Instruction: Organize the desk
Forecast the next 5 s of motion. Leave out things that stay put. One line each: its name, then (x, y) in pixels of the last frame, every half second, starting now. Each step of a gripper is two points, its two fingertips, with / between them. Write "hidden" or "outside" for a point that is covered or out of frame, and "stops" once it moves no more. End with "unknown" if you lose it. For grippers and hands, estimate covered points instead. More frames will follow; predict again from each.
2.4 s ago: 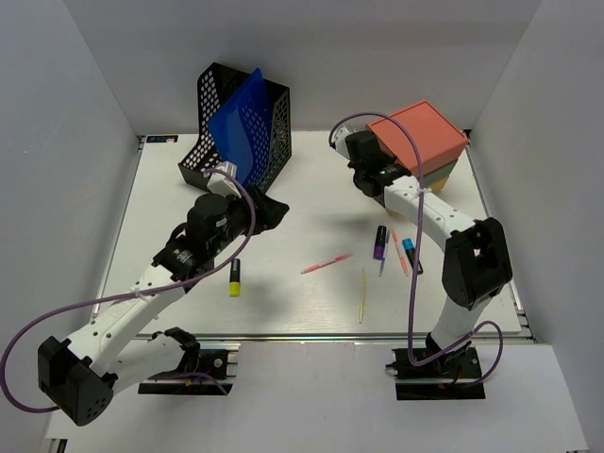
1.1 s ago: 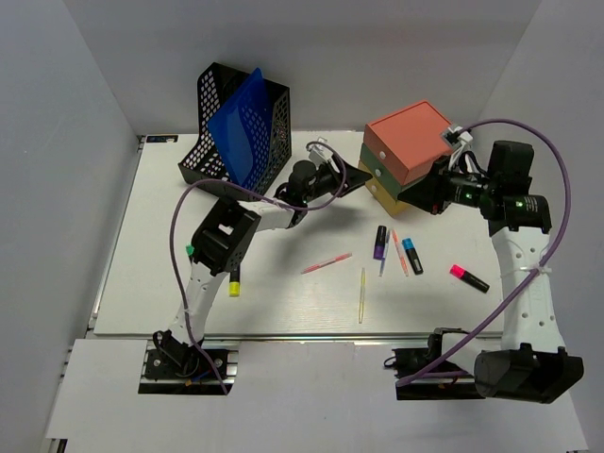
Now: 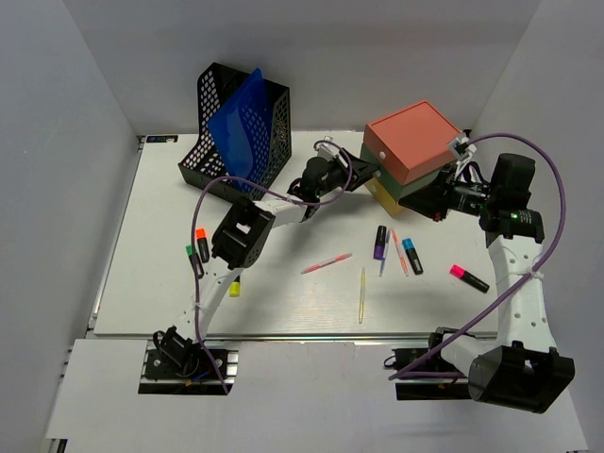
green drawer: (404, 161) (404, 161) (404, 161) (400, 164) (392, 169) (386, 173) stops
robot's left gripper: (372, 175)/(378, 167) (375, 172)/(380, 164) (376, 176)/(380, 170) (377, 175)/(378, 172) (364, 181)/(366, 179) (359, 187)/(360, 184) (352, 190)/(358, 181) (335, 188)/(343, 181) (308, 202)/(311, 201) (260, 231)/(280, 225) (240, 241)/(262, 234)
robot's right gripper: (400, 199)/(400, 199) (401, 200)/(401, 200) (402, 200)/(402, 200) (403, 199)/(403, 199) (403, 202)/(403, 202) (403, 206)/(403, 206) (402, 214)/(407, 209) (410, 234)/(416, 228) (419, 262)/(434, 254) (415, 270)/(429, 262) (407, 262)/(422, 256)

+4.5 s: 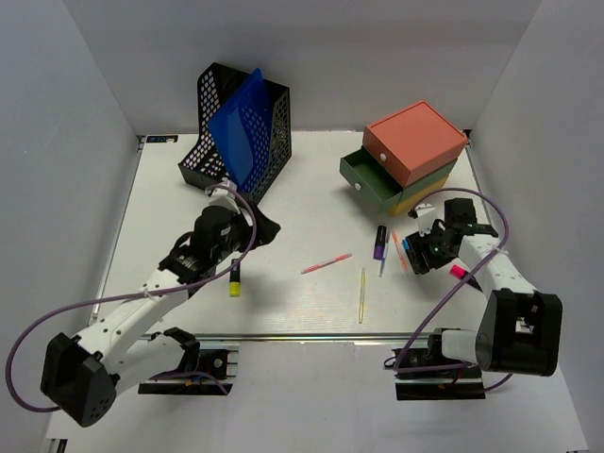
blue highlighter: (412, 256) (412, 256) (412, 255) (409, 251) (378, 197) (374, 163) (372, 187) stops
yellow highlighter: (235, 277) (235, 277) (235, 277) (235, 277) (235, 277) (235, 277) (235, 277) (238, 276) (241, 275) (275, 252) (335, 184)
robot's left gripper: (258, 231)/(278, 226) (240, 242)/(261, 235) (235, 247)/(256, 239) (237, 255)/(258, 248) (236, 269)/(257, 261) (232, 274)/(255, 265) (229, 279)/(253, 271) (226, 285)/(249, 280) (236, 278)/(245, 277) (266, 266)/(274, 266) (339, 178)/(345, 177)
robot's right gripper: (415, 269)/(429, 261) (407, 262)/(421, 255) (410, 257)/(417, 254) (409, 255)/(414, 250) (375, 206)/(379, 198) (372, 164)/(377, 158) (369, 174)/(380, 164) (369, 184)/(370, 181) (376, 203)/(377, 201) (387, 205)/(394, 199) (412, 200)/(412, 200)

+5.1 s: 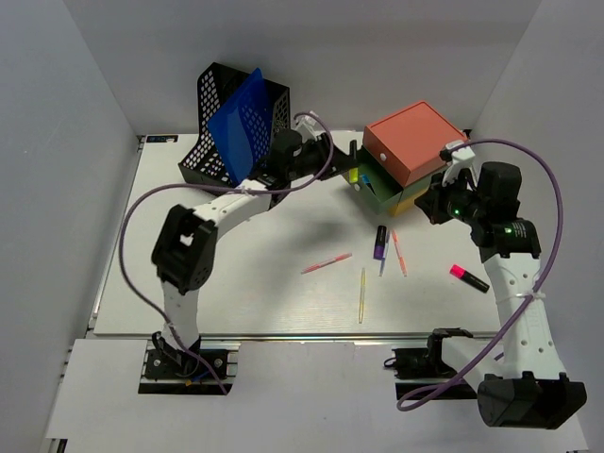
yellow highlighter: (353, 161) (373, 169) (382, 178) (385, 181) (385, 181) (385, 181) (385, 181) (385, 181) (385, 181) hidden (385, 181)
pink highlighter: (469, 278) (469, 278) (469, 278) (469, 278) (469, 278) (469, 278) (467, 280) (457, 266) (411, 219) (369, 176) (367, 170)
robot's left gripper: (353, 166)/(358, 164) (374, 171)/(380, 165) (374, 170)/(380, 163) (349, 184)/(355, 182) (298, 234)/(314, 233) (284, 247)/(302, 246) (279, 251)/(297, 249) (268, 252)/(287, 248) (245, 251)/(266, 246) (227, 254)/(249, 247) (214, 257)/(239, 249)
robot's right gripper: (417, 200)/(417, 200) (430, 198)/(430, 198) (431, 201)/(431, 201) (429, 244)/(455, 232) (452, 286)/(472, 267) (460, 288)/(475, 273) (463, 284)/(474, 271) (471, 288)/(476, 282) (411, 225)/(414, 216) (359, 166)/(365, 159) (365, 173)/(374, 165)

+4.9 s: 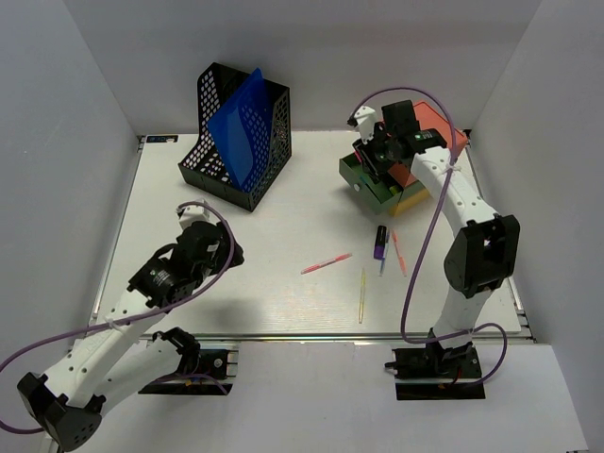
pink highlighter: (367, 164) (366, 182) (365, 183) (365, 183) (365, 183) (365, 183) (365, 183) (365, 183) (365, 183) (365, 183) hidden
orange highlighter: hidden hidden hidden (203, 245) (203, 245) (203, 245) (211, 241) (258, 220) (325, 180) (364, 160) (372, 177)
robot's left gripper: (216, 256)/(240, 249) (217, 261)/(241, 253) (208, 248)/(218, 244) (201, 229)/(217, 223) (192, 235)/(208, 230) (194, 243)/(210, 239) (203, 238)/(211, 236) (260, 212)/(265, 211) (335, 172)/(339, 171) (364, 150)/(367, 147) (367, 150)/(374, 142)
robot's right gripper: (365, 170)/(371, 164) (363, 178)/(371, 169) (360, 190)/(362, 188) (361, 209)/(368, 200) (366, 208)/(374, 198) (367, 209)/(375, 198) (369, 207)/(377, 197) (382, 192)/(382, 192) (393, 184)/(393, 184) (402, 192)/(402, 192) (403, 198)/(403, 198)

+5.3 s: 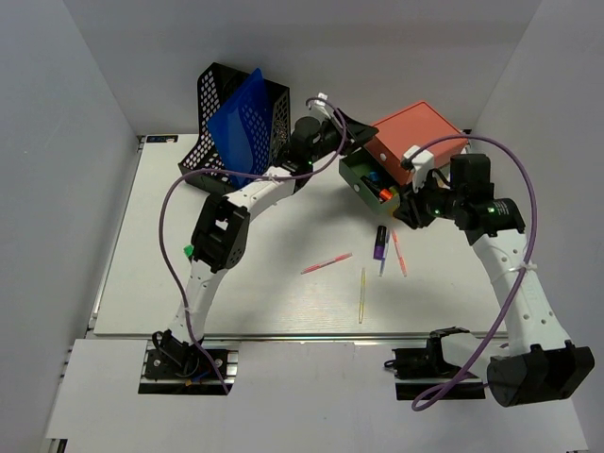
purple highlighter: (380, 243) (380, 243) (380, 243) (380, 243) (380, 243) (380, 243) (380, 243) (378, 243) (374, 244) (367, 247) (363, 241)
robot's left gripper: (371, 136)/(376, 130) (329, 149)/(341, 146) (277, 204)/(294, 202) (263, 217)/(281, 213) (257, 223)/(276, 218) (254, 223)/(275, 219) (254, 223)/(275, 219) (253, 226)/(274, 222) (250, 226)/(272, 223) (249, 226)/(270, 222) (244, 229)/(266, 224)
robot's right gripper: (394, 213)/(401, 207) (382, 256)/(389, 247) (377, 254)/(390, 247) (372, 249)/(383, 244) (372, 244)/(384, 239) (372, 241)/(384, 237) (374, 246)/(387, 241) (372, 247)/(383, 241) (370, 249)/(380, 243) (366, 258)/(375, 251) (365, 254)/(371, 249)

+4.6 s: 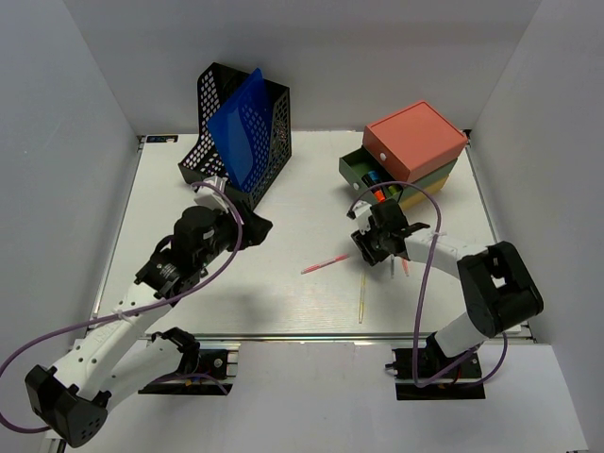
purple highlighter: (366, 247) (362, 240) (349, 175) (365, 164) (375, 176) hidden hidden (379, 186) stops
green highlighter: (196, 261) (196, 261) (196, 261) (196, 261) (196, 261) (196, 261) (196, 261) (200, 259) (241, 234) (307, 186) (360, 153)
robot's left gripper: (249, 226)/(270, 222) (243, 230)/(265, 225) (214, 245)/(240, 235) (194, 257)/(221, 246) (190, 261)/(216, 248) (191, 260)/(209, 251) (190, 268)/(207, 259) (197, 264)/(204, 261) (247, 249)/(252, 247) (314, 197)/(318, 196) (362, 161)/(365, 159)
robot's right gripper: (366, 258)/(373, 251) (364, 251)/(370, 246) (355, 184)/(360, 177) (371, 177)/(378, 172) (371, 185)/(384, 174) (369, 190)/(369, 190) (368, 210)/(368, 210) (374, 209)/(374, 209) (379, 206)/(379, 206) (388, 192)/(388, 192) (417, 174)/(417, 174)

